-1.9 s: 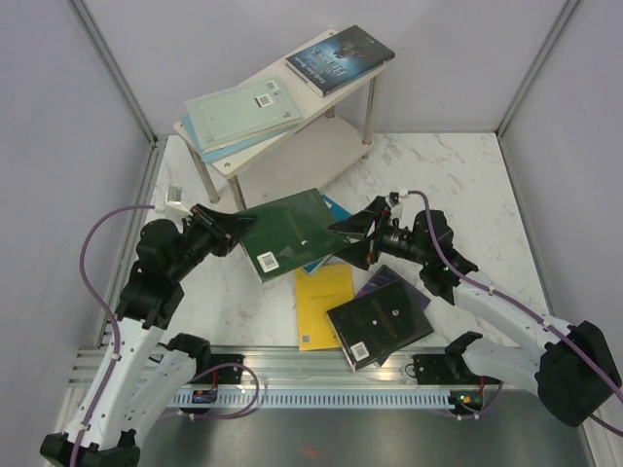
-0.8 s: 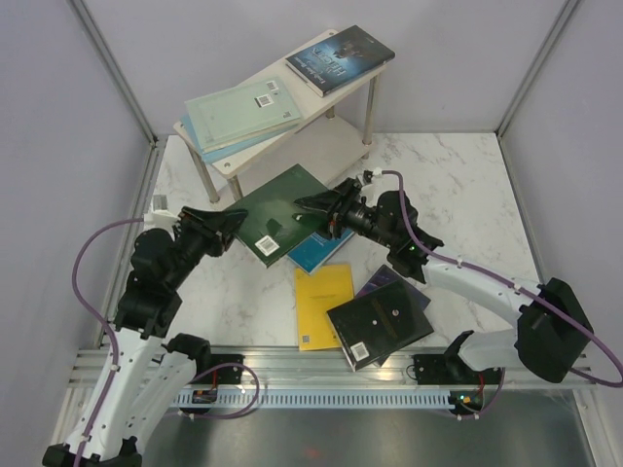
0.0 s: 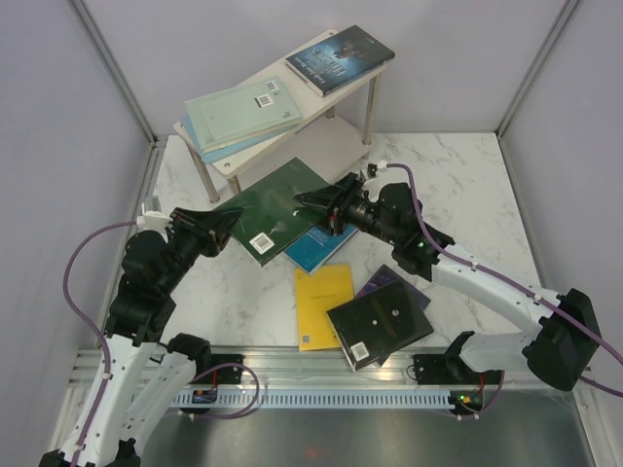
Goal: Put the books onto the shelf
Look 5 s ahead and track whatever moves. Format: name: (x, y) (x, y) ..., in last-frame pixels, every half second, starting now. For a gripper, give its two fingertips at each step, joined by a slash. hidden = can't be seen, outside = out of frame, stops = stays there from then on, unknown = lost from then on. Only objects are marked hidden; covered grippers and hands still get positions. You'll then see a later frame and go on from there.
dark green book: (274, 211) (274, 216) (271, 211) (312, 131) (353, 50) (362, 40) (360, 51) (357, 58) (360, 58) (339, 54) (347, 58)
robot's left gripper: (240, 212)/(240, 208) (236, 215)/(236, 211) (231, 214)/(231, 209) (233, 240)/(238, 220) (231, 254)/(245, 233) (229, 254)/(245, 235) (232, 252)/(250, 232) stops
robot's right gripper: (295, 197)/(297, 209) (290, 206)/(294, 227) (290, 213)/(291, 216) (361, 169)/(361, 173) (386, 58)/(385, 62) (365, 54)/(364, 58) (362, 35)/(360, 63) (377, 59)/(377, 81) (377, 69)/(377, 73) (356, 52)/(355, 68) (383, 57)/(382, 80)

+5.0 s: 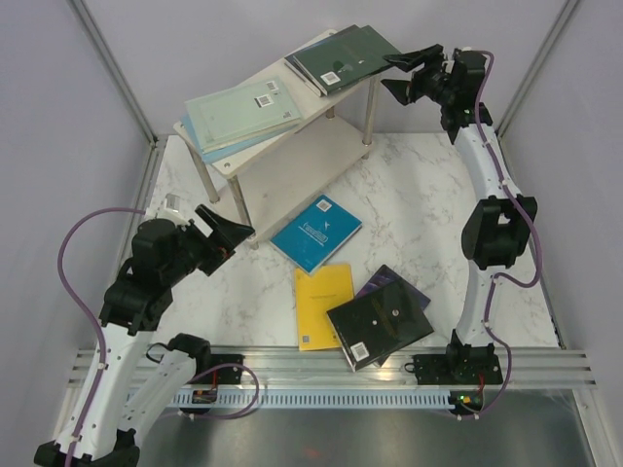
bright blue book: (316, 233) (316, 233) (316, 233) (316, 233) (316, 233) (316, 233) (318, 233) (321, 234) (326, 232) (307, 185) (271, 135)
robot's left gripper: (234, 248)/(252, 228) (233, 248)/(250, 229) (233, 248)/(250, 229) (233, 248)/(250, 228) (240, 266)/(259, 247) (243, 269)/(263, 250) (243, 268)/(261, 250) (241, 269)/(260, 250) (239, 264)/(259, 246) (224, 253)/(248, 236) (222, 260)/(246, 245)
robot's right gripper: (384, 58)/(383, 80) (382, 61)/(381, 73) (371, 66)/(370, 72) (377, 55)/(372, 79) (400, 118)/(402, 143) (356, 234)/(369, 256) (339, 231)/(350, 250) (327, 243)/(329, 246) (337, 234)/(341, 239) (354, 159)/(356, 165) (288, 75)/(290, 83)

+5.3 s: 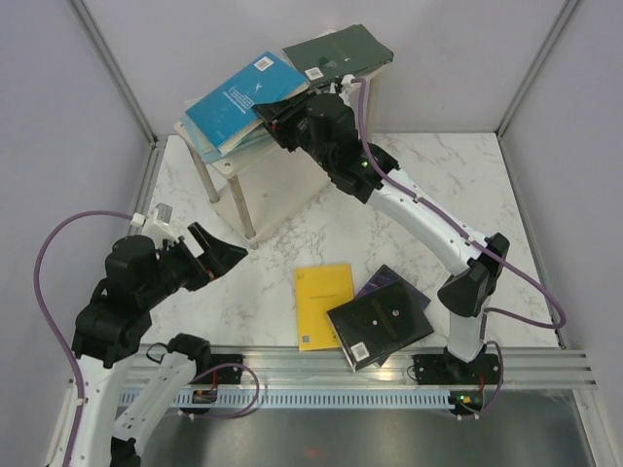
bright blue book: (247, 101) (257, 87) (244, 100) (243, 109) stops
robot's left gripper: (221, 263)/(245, 249) (222, 268)/(246, 255) (223, 271)/(247, 259) (222, 271)/(246, 259) (222, 272)/(246, 259) (222, 273)/(246, 260) (220, 273)/(245, 261) (228, 274)/(251, 262) (277, 297)/(304, 289) (308, 313)/(334, 308) (334, 310)/(356, 304)
robot's right gripper: (258, 104)/(263, 112) (269, 89)/(272, 97) (249, 107)/(252, 115) (251, 91)/(261, 123) (253, 125)/(255, 132) (250, 117)/(253, 124) (258, 108)/(269, 140) (294, 147)/(315, 171) (375, 262)/(402, 282) (371, 276)/(400, 294) (371, 290)/(400, 306)

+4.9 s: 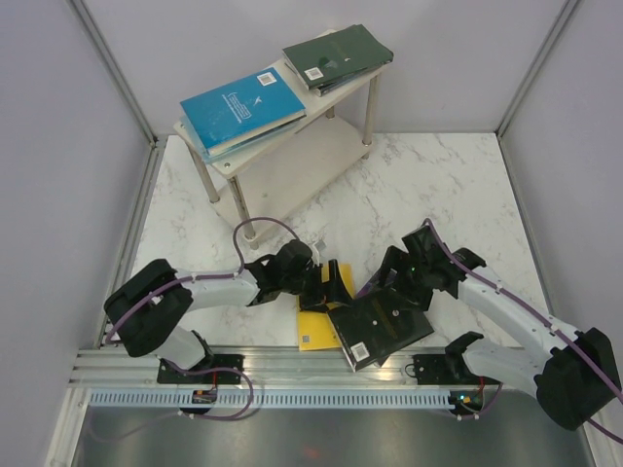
black book: (380, 324) (381, 326) (365, 302) (350, 279) (322, 252) (318, 243) (307, 228) (292, 205) (276, 180) (268, 189) (261, 197)
purple galaxy-cover book: (387, 312) (387, 312) (381, 312) (374, 312) stops
robot's left gripper: (330, 310)/(353, 304) (339, 317)/(350, 314) (350, 313)/(352, 312) (318, 278)/(320, 277) (290, 266)/(291, 264) (288, 259)/(288, 257) (281, 251)/(280, 249) (289, 258)/(289, 250) (282, 278)/(290, 256) (272, 274)/(286, 253) (271, 273)/(286, 252)
robot's right gripper: (370, 290)/(399, 306) (374, 290)/(403, 304) (370, 270)/(399, 285) (362, 209)/(384, 226) (357, 244)/(373, 269) (338, 257)/(347, 279) (328, 241)/(329, 246) (315, 202)/(316, 208) (295, 172)/(296, 177) (286, 190)/(288, 194) (286, 182)/(305, 196)

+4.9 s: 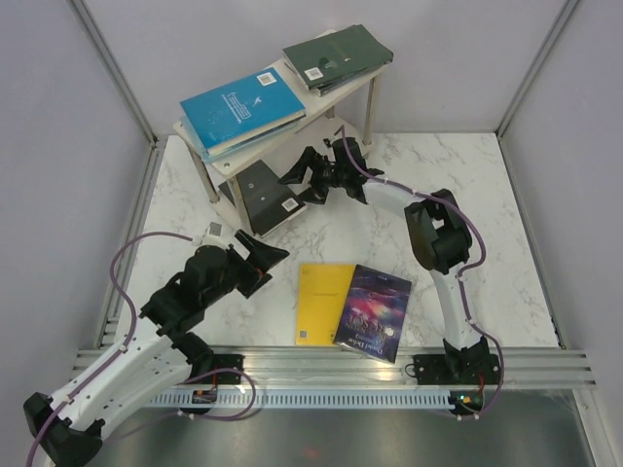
purple galaxy-cover book: (374, 312) (374, 312) (374, 312) (374, 312) (371, 311) (362, 307) (366, 287) (364, 270) (335, 253) (319, 226) (316, 225)
robot's left gripper: (271, 273)/(286, 252) (277, 274)/(296, 254) (314, 289)/(337, 277) (336, 303)/(359, 295) (345, 310)/(366, 305) (357, 307)/(361, 306) (359, 278)/(365, 277) (361, 260)/(366, 258) (332, 264)/(335, 261) (314, 228)/(315, 224) (310, 233)/(311, 229)
robot's right gripper: (282, 182)/(298, 197) (333, 195)/(358, 206) (383, 264)/(412, 278) (387, 306)/(415, 323) (373, 301)/(395, 319) (368, 297)/(388, 315) (381, 257)/(408, 267) (376, 262)/(407, 271) (362, 246)/(371, 270) (367, 244)/(373, 271) (358, 232)/(364, 256)

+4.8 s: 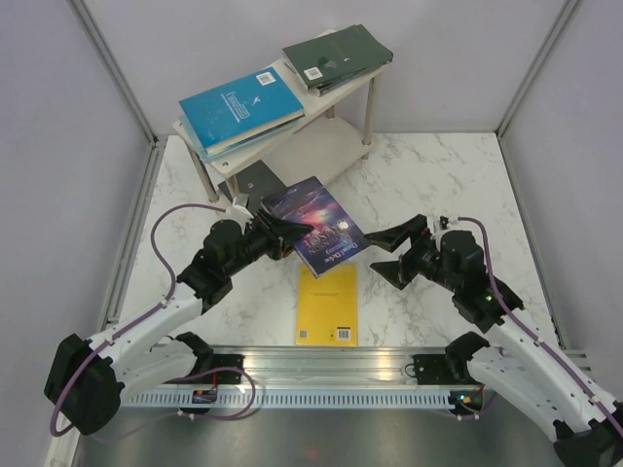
purple galaxy-cover book: (316, 226) (315, 223) (317, 214) (318, 206) (309, 198) (265, 189) (256, 192) (257, 195) stops
robot's left gripper: (310, 230)/(312, 226) (312, 228)/(313, 224) (305, 216)/(305, 212) (310, 242)/(311, 220) (269, 271)/(277, 252) (229, 293)/(241, 273) (214, 306)/(227, 285) (211, 307)/(225, 287) (213, 308)/(227, 286) (243, 302)/(265, 282) (274, 315)/(300, 300)
robot's right gripper: (365, 236)/(371, 263) (341, 232)/(345, 246) (335, 215)/(336, 220) (347, 208)/(347, 213) (331, 197)/(333, 202) (286, 185)/(288, 190) (277, 191)/(279, 195) (273, 189)/(283, 209) (276, 211)/(290, 231) (333, 216)/(352, 230) (366, 292)/(394, 302)

